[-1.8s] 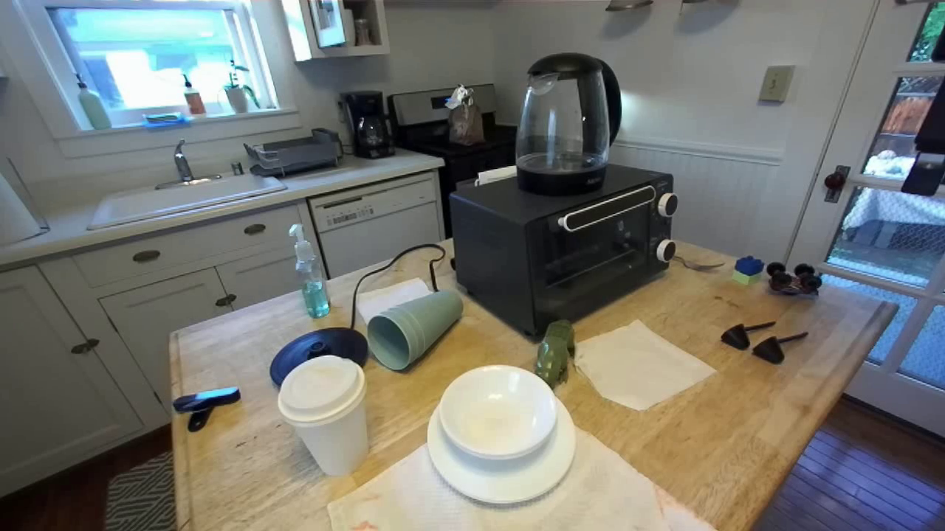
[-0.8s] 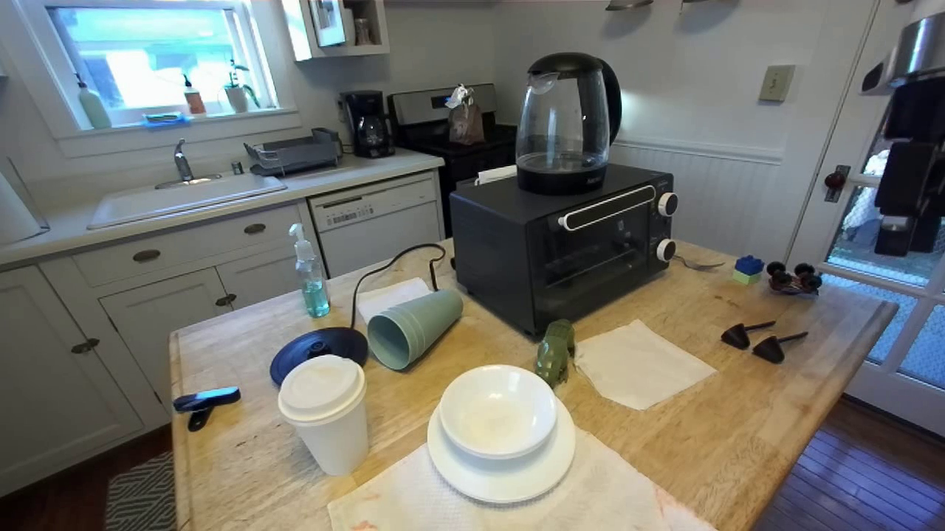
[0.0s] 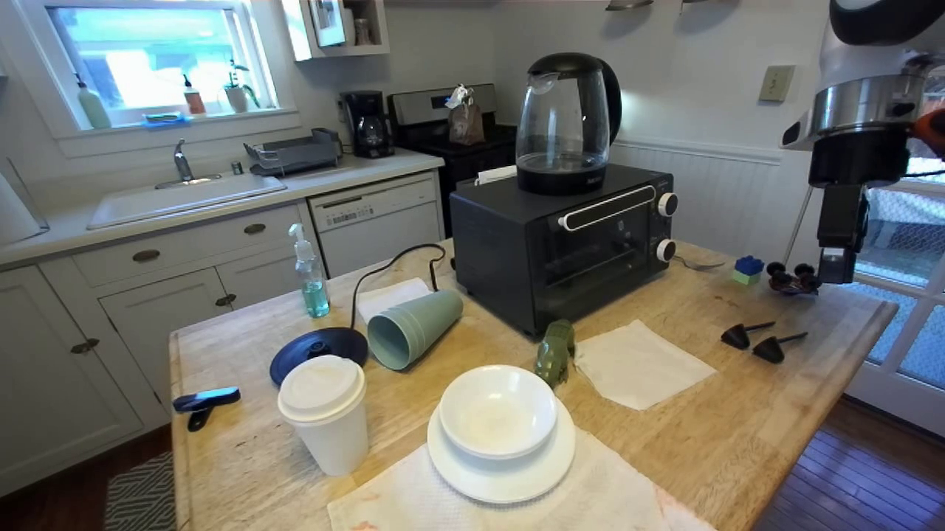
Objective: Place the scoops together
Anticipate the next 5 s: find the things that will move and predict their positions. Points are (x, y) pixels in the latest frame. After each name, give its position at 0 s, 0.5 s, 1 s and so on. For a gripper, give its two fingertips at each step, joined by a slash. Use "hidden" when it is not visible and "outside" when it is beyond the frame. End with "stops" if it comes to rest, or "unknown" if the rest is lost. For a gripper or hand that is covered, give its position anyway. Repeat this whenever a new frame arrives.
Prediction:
gripper: (842, 283)/(832, 285) (829, 295)/(827, 300) (790, 306)/(796, 317) (748, 318)/(761, 336) (719, 326)/(735, 347) (712, 328)/(727, 349) (713, 334)/(722, 349) (715, 338)/(718, 343) (716, 336)/(720, 342) (719, 326)/(730, 344) (726, 320)/(741, 341)

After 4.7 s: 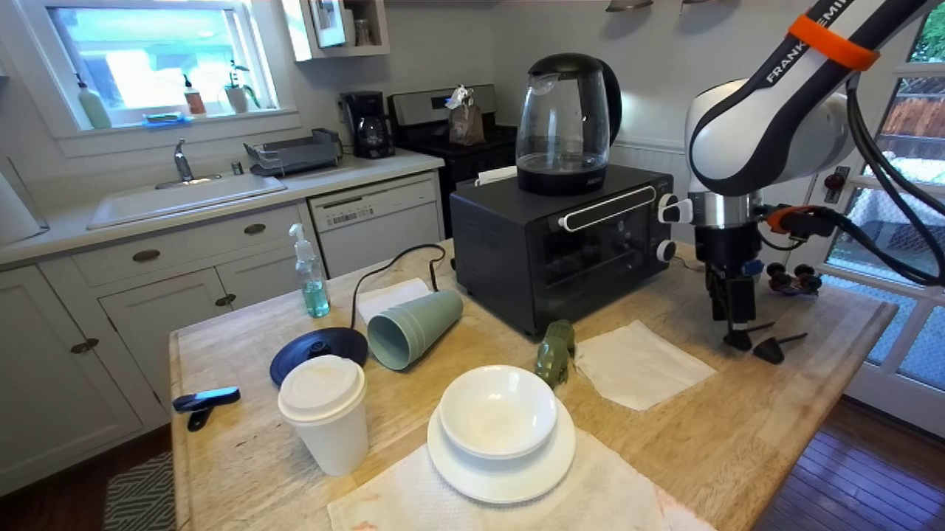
black plastic scoop: (743, 336) (743, 336) (743, 336) (743, 336) (737, 332) (736, 328) (743, 323) (745, 321) (756, 325) (778, 336) (780, 336)
gripper: (722, 320)/(737, 343) (727, 319)/(743, 338) (731, 328)/(741, 341) (728, 332)/(736, 340) (729, 336)/(731, 338) (731, 336)/(731, 336) (741, 328)/(741, 328) (742, 328)/(742, 328) (751, 332)/(751, 333) (766, 335)/(766, 335) (767, 335)/(766, 335)

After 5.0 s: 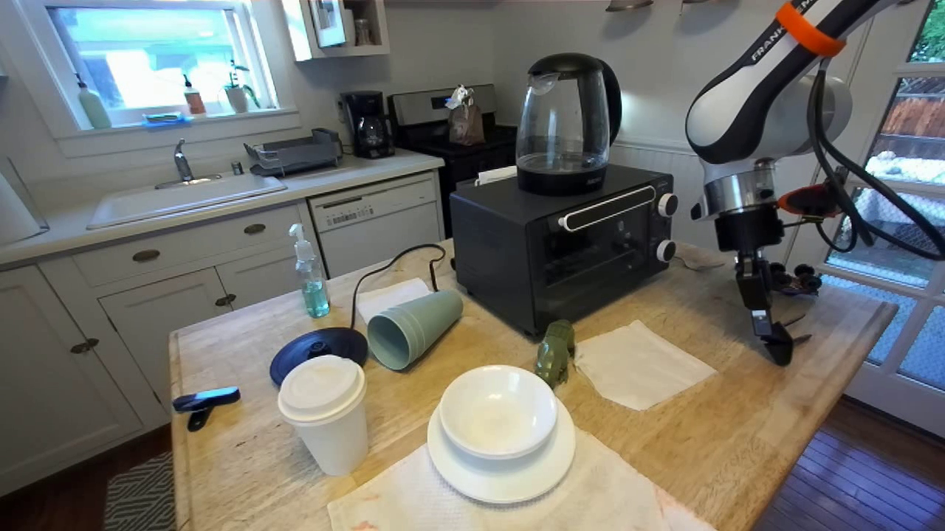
black plastic scoop: (780, 336) (778, 339) (778, 343) (780, 347) (784, 349) (788, 352) (785, 349) (780, 344) (763, 341) (745, 338) (729, 335)
black plastic scoop: (784, 350) (783, 351) (782, 351) (783, 352) (786, 354) (789, 355) (787, 352) (783, 347) (765, 344) (747, 341) (731, 338)
gripper: (767, 335)/(766, 335) (763, 340)/(762, 340) (758, 344)/(758, 344) (767, 354)/(767, 354) (777, 351)/(771, 359) (786, 353)/(781, 360) (789, 357)/(789, 357) (776, 349)/(775, 349) (738, 334)/(738, 335) (721, 334)/(720, 334) (722, 333)/(718, 340)

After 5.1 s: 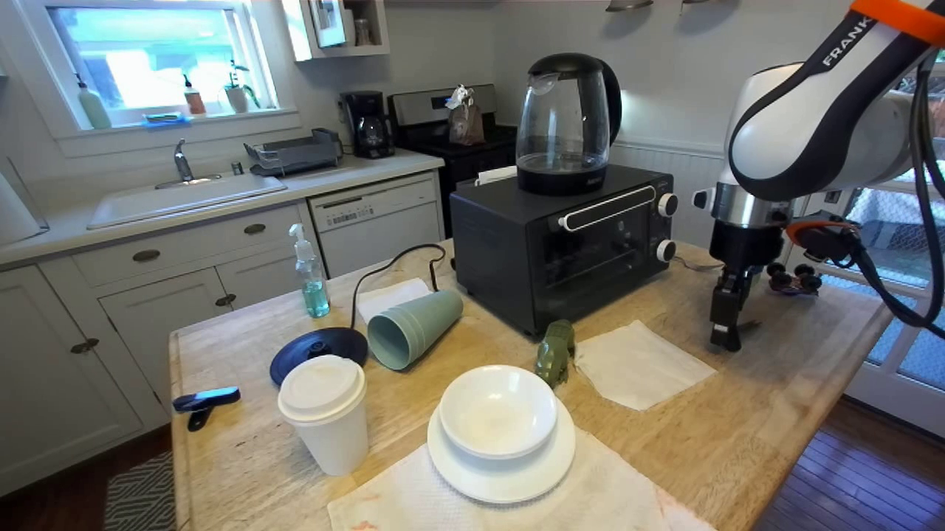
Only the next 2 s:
gripper: (725, 332)/(719, 343) (731, 322)/(718, 345) (740, 300)/(727, 321) (776, 260)/(763, 279) (807, 229)/(792, 244)

